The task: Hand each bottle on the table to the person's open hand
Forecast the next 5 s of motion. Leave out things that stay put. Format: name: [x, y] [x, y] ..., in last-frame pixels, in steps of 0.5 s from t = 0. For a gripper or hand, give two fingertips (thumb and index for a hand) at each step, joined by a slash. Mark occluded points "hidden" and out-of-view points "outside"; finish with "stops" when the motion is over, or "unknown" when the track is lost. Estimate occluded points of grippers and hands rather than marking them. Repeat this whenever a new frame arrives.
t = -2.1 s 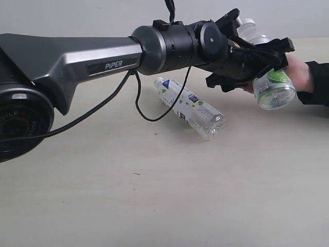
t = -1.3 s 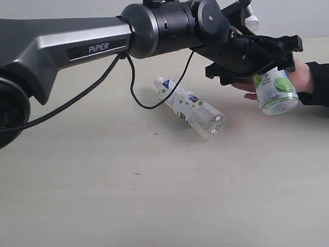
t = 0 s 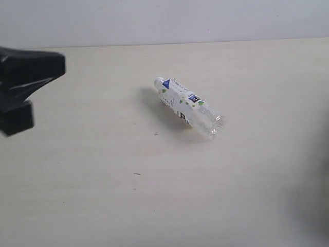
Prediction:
clear bottle with white and blue label: [190, 107] [190, 107] [190, 107] [190, 107] [190, 107] [190, 107] [190, 107] [190, 107] [190, 107] [191, 97] [192, 54]
person's hand: outside [270, 62]/[253, 68] [250, 59]/[227, 65] [249, 61]/[226, 65] [249, 62]/[226, 66] [249, 63]/[226, 68] stops
robot's left gripper: [62, 67]/[62, 67] outside outside stops
robot's right gripper: outside outside outside outside outside [217, 78]/[221, 76] [175, 105]/[200, 84] [174, 113]/[198, 92] [176, 123]/[198, 104] [180, 127]/[198, 114] [178, 62]/[202, 50]

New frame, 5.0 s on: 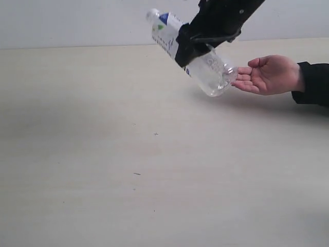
clear bottle with white and blue label: [192, 54] [242, 8] [275, 11] [270, 38] [260, 63] [257, 67] [257, 70] [261, 71] [266, 73] [286, 85] hidden
person's hand: [248, 64]/[226, 69] [248, 64]/[226, 69] [248, 63]/[226, 69] [249, 63]/[226, 68] [249, 62]/[226, 68] [249, 62]/[226, 67] [251, 61]/[228, 69] [254, 61]/[231, 71] [257, 60]/[234, 73] [278, 69]/[257, 84] outside
robot's right gripper: [178, 62]/[202, 50] outside outside [243, 51]/[274, 46] [241, 69]/[271, 65] [239, 71]/[273, 66] [233, 70]/[277, 64] [242, 44]/[290, 34] [271, 7]/outside outside [268, 43]/[268, 43]

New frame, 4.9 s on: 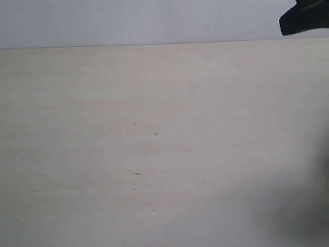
robot's right gripper: [281, 25]/[281, 25] [253, 56]/[253, 56] [253, 56]/[253, 56] [253, 55]/[253, 55] [285, 6]/[285, 6] outside outside outside outside outside outside

